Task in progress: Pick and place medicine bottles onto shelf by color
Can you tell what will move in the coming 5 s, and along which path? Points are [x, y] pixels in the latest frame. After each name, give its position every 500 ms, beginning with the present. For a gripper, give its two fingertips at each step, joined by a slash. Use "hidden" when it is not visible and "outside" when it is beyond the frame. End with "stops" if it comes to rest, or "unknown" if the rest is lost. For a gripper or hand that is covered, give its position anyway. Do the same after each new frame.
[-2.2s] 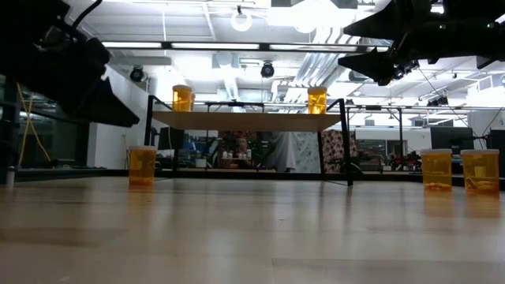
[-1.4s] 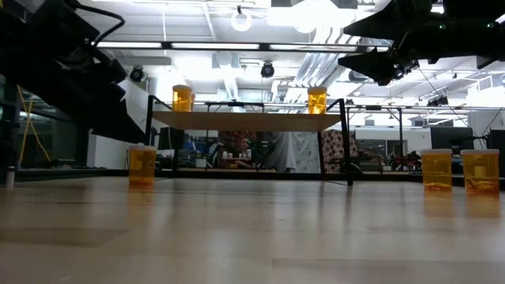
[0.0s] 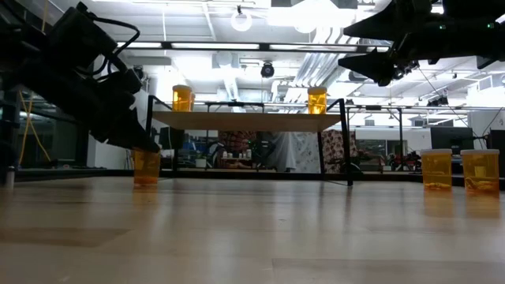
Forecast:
amber pill bottle with white cap: [147, 166] [170, 135] [195, 60] [176, 87] [185, 94] stops
amber pill bottle with white cap: [181, 99] [181, 99] [181, 99] [182, 99] [188, 100] [215, 106] [230, 107] [224, 107] stops
robot's left gripper: [153, 152]/[158, 151] [180, 123]/[179, 115] [200, 51]/[205, 48] [179, 81]/[188, 79] [184, 89]/[195, 85] [184, 89]/[194, 85] [183, 88]/[194, 86] [191, 61]/[203, 56] [186, 29]/[192, 12] [181, 20]/outside [180, 21]/[183, 1]
robot's right gripper: [344, 33]/[338, 63] [344, 33]/[338, 63] [344, 34]/[338, 63] [344, 35]/[338, 65] [344, 35]/[338, 65] [344, 35]/[338, 65] [344, 35]/[338, 65] [341, 23]/[337, 55] [290, 13]/[293, 30] [244, 60]/[245, 66] [223, 91]/[228, 92]

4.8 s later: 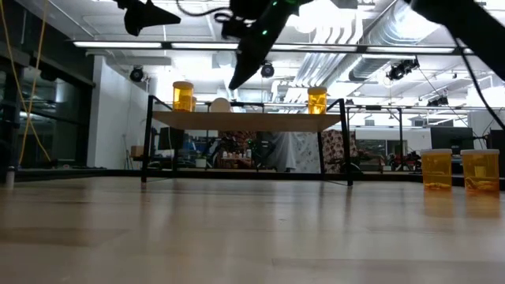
amber pill bottle with white cap: [220, 107] [220, 107] [220, 107] [217, 106] [212, 105] [210, 104] [211, 104] [213, 104] [219, 103] [219, 103] [225, 99]
robot's left gripper: [181, 20]/outside [179, 24]/[182, 5] [179, 24]/[182, 5] [178, 27]/[181, 8] [181, 34]/[185, 15] [180, 36]/[183, 16] stops
robot's right gripper: [231, 89]/[232, 90] [222, 86]/[233, 91] [224, 115]/[240, 119] [224, 118]/[237, 121] [224, 108]/[235, 114] [230, 89]/[230, 91] [226, 95]/[215, 87] [214, 108]/[204, 98] [219, 113]/[210, 107] [220, 114]/[213, 110] [219, 112]/[214, 109]

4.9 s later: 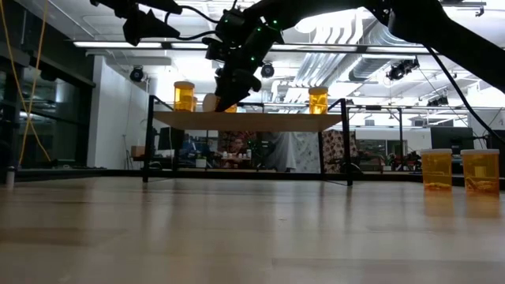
amber pill bottle with white cap: [219, 103] [247, 79] [273, 64] [301, 45] [299, 50] [271, 79] [266, 93] [267, 97] stops
robot's right gripper: [218, 113]/[213, 110] [235, 79]/[233, 81] [269, 56]/[261, 71] [306, 46]/[300, 57] [292, 40]/[297, 51] [251, 73]/[263, 81] [254, 93]/[268, 98] [256, 97]/[270, 101] [254, 98]/[268, 103] [249, 97]/[272, 104] [257, 95]/[280, 96]

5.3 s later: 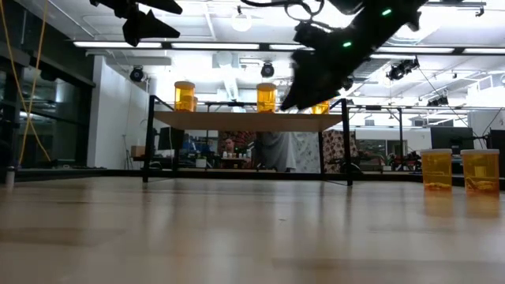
amber pill bottle with white cap: hidden hidden hidden hidden hidden hidden [323, 19] [314, 48] [301, 88] [295, 92] [295, 94]
robot's right gripper: [283, 109]/[299, 110] [378, 124]/[372, 134] [503, 144]/outside outside outside outside [372, 54]/[372, 68] [294, 38]/[303, 44] [290, 92]/[298, 94] [286, 91]/[293, 93] [286, 91]/[293, 94]

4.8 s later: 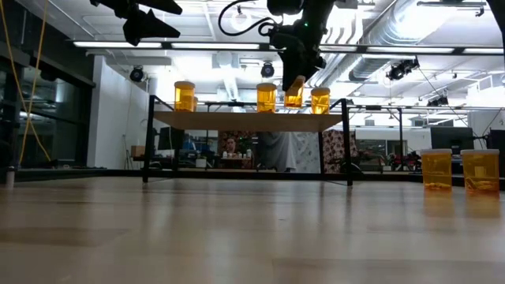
robot's left gripper: [180, 34]/[181, 14] [180, 34]/[181, 14] [180, 34]/[181, 14] [183, 6]/outside [176, 38]/[168, 14] [176, 42]/[172, 19] [168, 31]/outside [97, 42]/outside outside outside outside
robot's right gripper: [285, 91]/[293, 93] [284, 91]/[295, 95] [285, 71]/[294, 76] [306, 30]/[309, 47] [324, 14]/[320, 40] [321, 40]/[320, 65] [320, 44]/[319, 66] stops

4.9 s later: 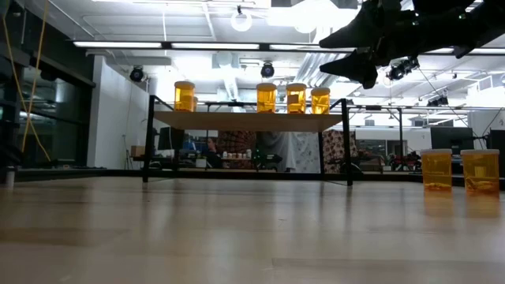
amber pill bottle with white cap: hidden hidden hidden [28, 49] [213, 14] [212, 76] [213, 98] [212, 101] [211, 105] stops
robot's left gripper: outside outside outside [50, 55]/outside [214, 12]/[211, 8] [211, 73]/[214, 70] [210, 97]/[216, 92] [210, 100]/[216, 95] [210, 88]/[219, 84] [236, 30]/[241, 14] [188, 35]/[180, 7]
robot's right gripper: [320, 46]/[320, 69] [320, 48]/[320, 70] [320, 48]/[320, 71] [320, 48]/[320, 70] [320, 51]/[321, 73] [319, 54]/[322, 75] [320, 57]/[322, 77] [320, 57]/[322, 77] [320, 56]/[322, 77] [321, 60]/[323, 80] [321, 61]/[323, 81]

